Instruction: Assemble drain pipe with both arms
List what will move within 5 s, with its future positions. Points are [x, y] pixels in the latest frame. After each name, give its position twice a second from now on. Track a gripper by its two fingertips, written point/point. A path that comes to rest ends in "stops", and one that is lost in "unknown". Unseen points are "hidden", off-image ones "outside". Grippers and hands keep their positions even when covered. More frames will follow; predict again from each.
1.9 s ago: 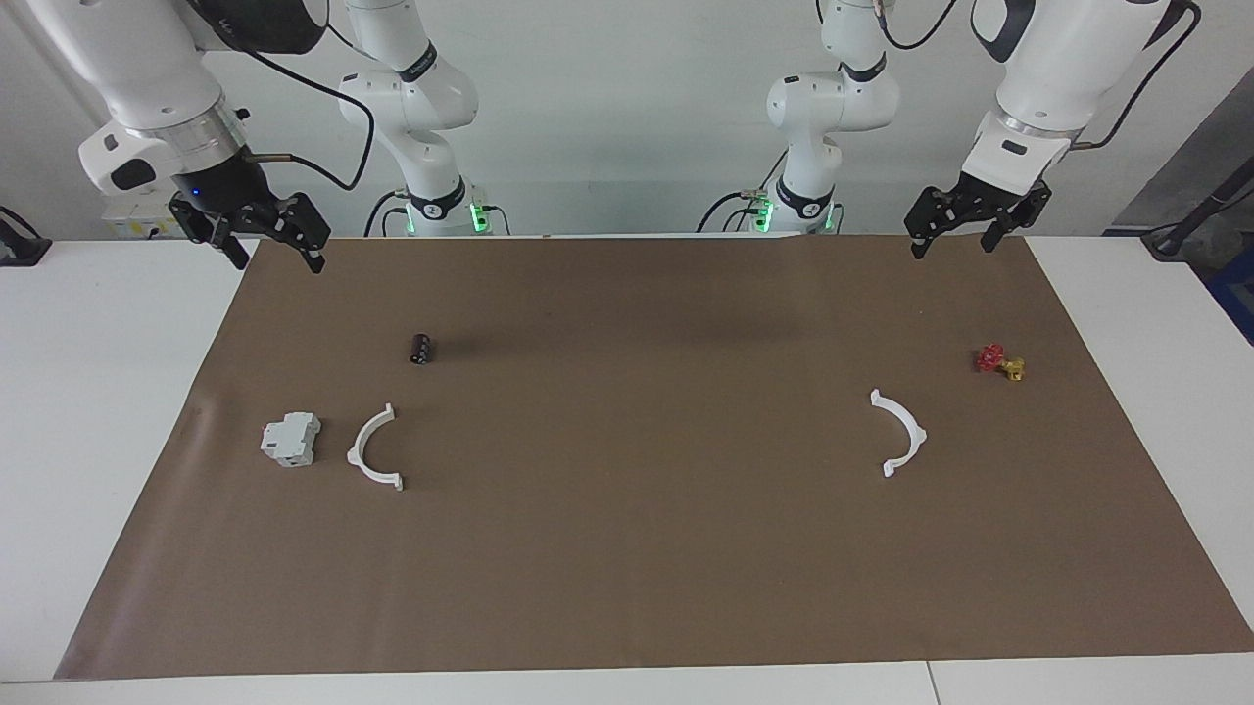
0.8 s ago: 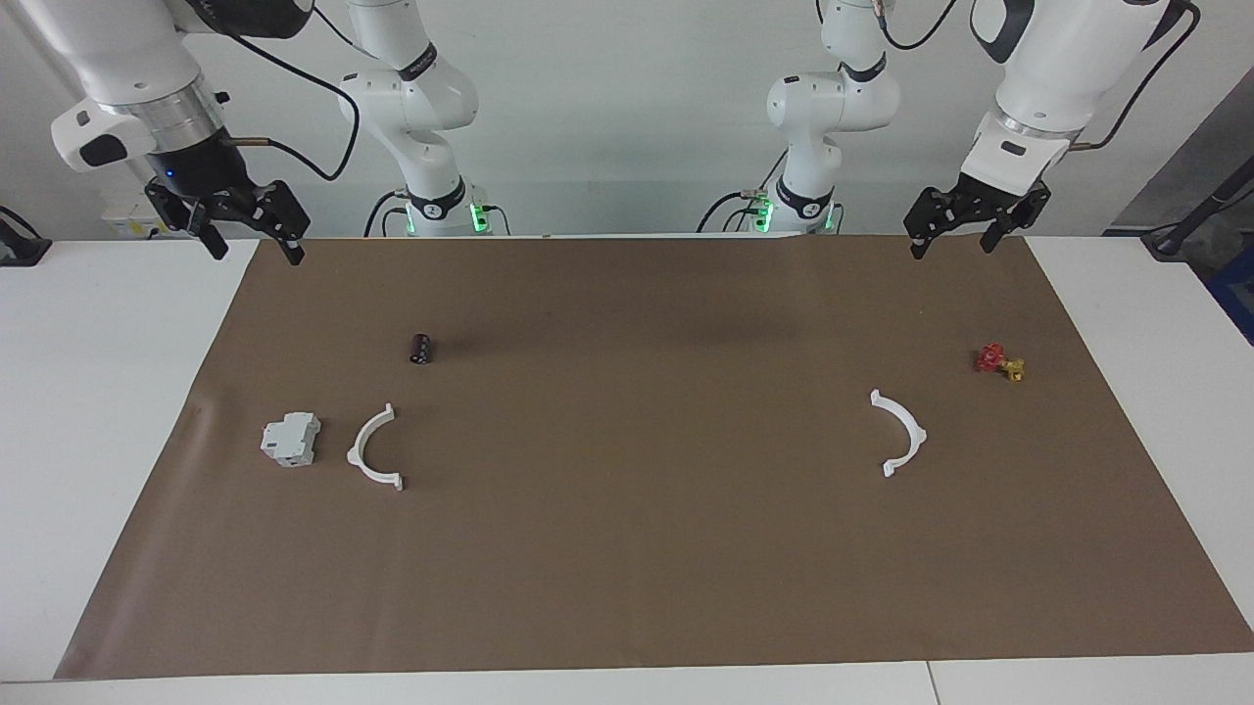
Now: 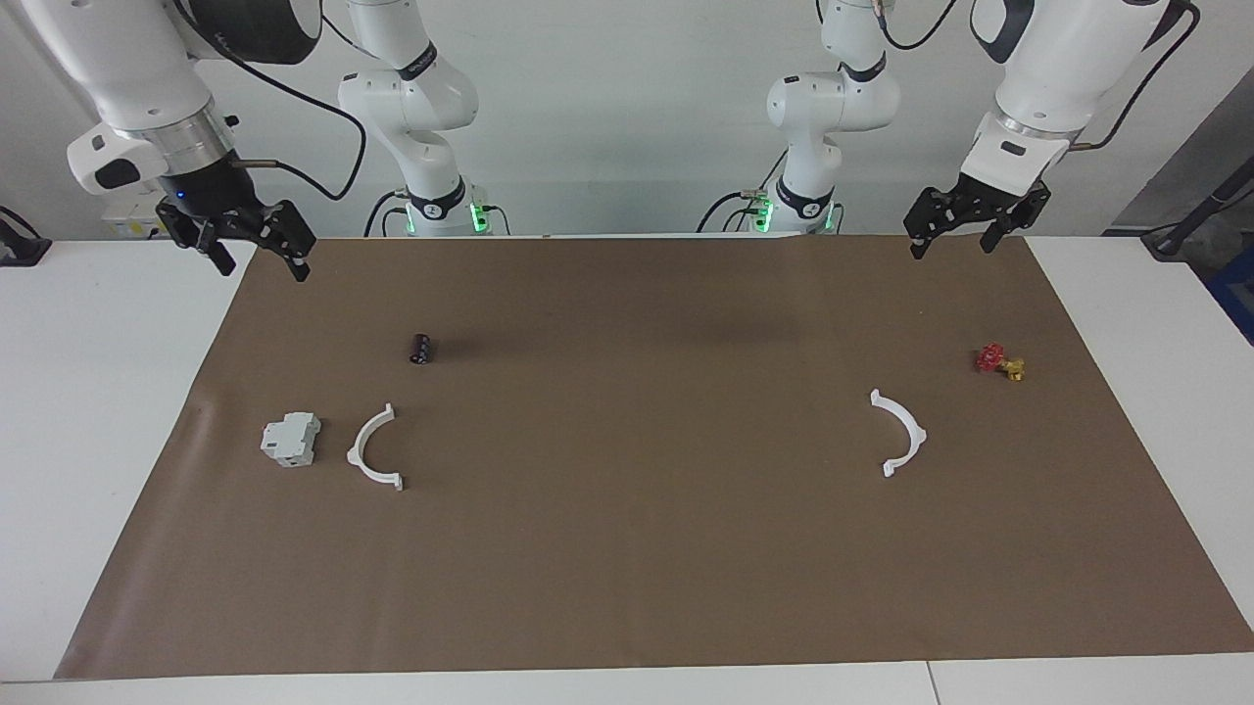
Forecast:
white half-ring pipe clamp: [374, 446] [374, 446] [374, 446] [374, 446] [374, 446] [373, 446] [394, 446] [473, 430] [530, 420] [580, 416] [618, 412]
robot's right gripper: [230, 268]/[299, 274] [260, 352]/[326, 353] [305, 454]/[366, 447] [322, 469]/[379, 446] [327, 466]/[381, 442] [334, 465]/[363, 452] [367, 462]/[379, 458] [444, 434]/[456, 434] [543, 405]/[555, 405] [577, 408]/[589, 408] [596, 414]/[607, 414]

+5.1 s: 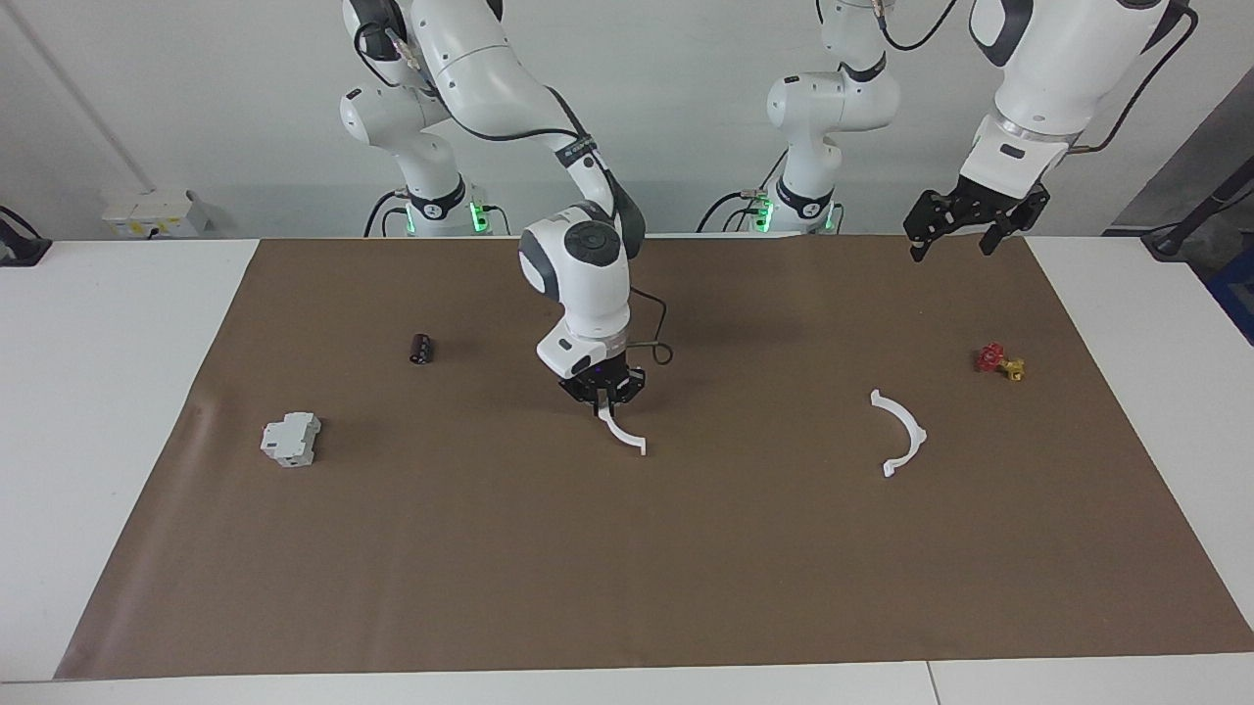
white half-ring pipe clamp: [899, 433] [899, 433] [899, 433] [899, 433] [899, 433] [899, 433] [898, 433] [894, 435] [835, 440] [729, 420] [678, 414]
robot's left gripper: [923, 253]/[988, 246] [923, 253]/[988, 246] [925, 272]/[989, 265] [921, 351]/[977, 341] [905, 415]/[948, 398] [892, 427]/[932, 409] [894, 429]/[926, 414] [906, 425]/[909, 423] [859, 429]/[862, 427] [726, 400]/[729, 398] [679, 405]/[682, 403]
robot's right gripper: [597, 413]/[609, 414] [594, 414]/[611, 414] [557, 403]/[613, 406] [379, 362]/[444, 369] [269, 290]/[334, 302] [236, 275]/[304, 283] [240, 275]/[309, 283] [234, 254]/[305, 261] [235, 255]/[306, 262] [251, 256]/[322, 263] [263, 257]/[335, 262]

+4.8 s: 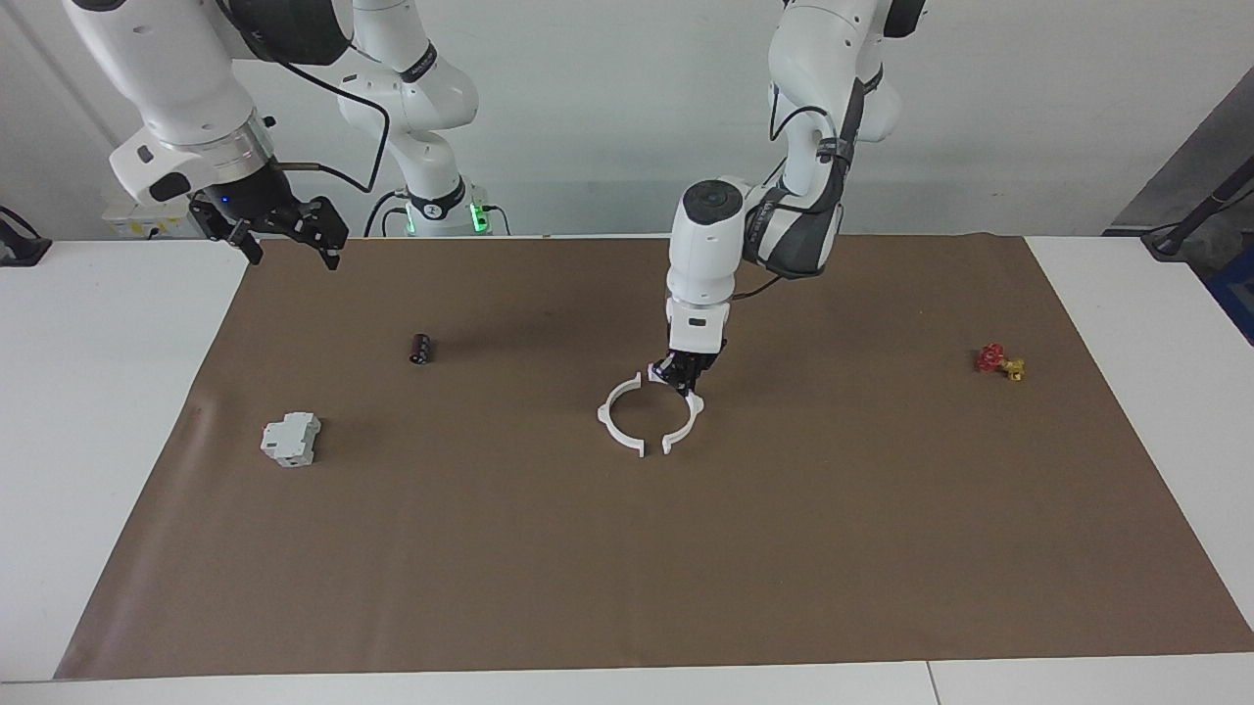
robot's left gripper: [687, 394]/[690, 392] [683, 409]/[686, 407] [677, 406]/[680, 404] [672, 401]/[675, 400] [670, 401]/[673, 399] [666, 399]/[669, 398] [665, 399]/[669, 398] [657, 404]/[676, 393] [648, 407]/[690, 384] [739, 383]/[787, 358] [886, 350]/[943, 333]

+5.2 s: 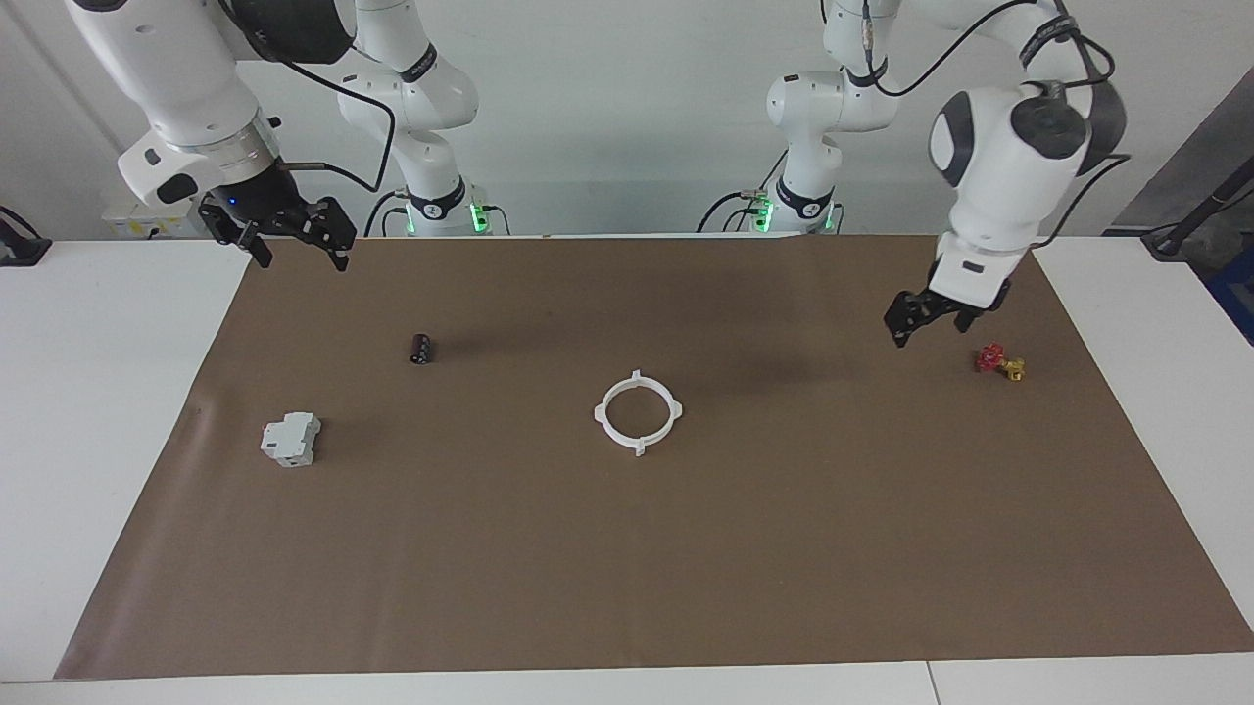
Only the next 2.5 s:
robot's left gripper: [956, 304]/[1016, 294] [960, 273]/[1022, 266] [963, 261]/[1026, 255] [931, 260]/[996, 258] [943, 257]/[1010, 254] [960, 258]/[1027, 253]

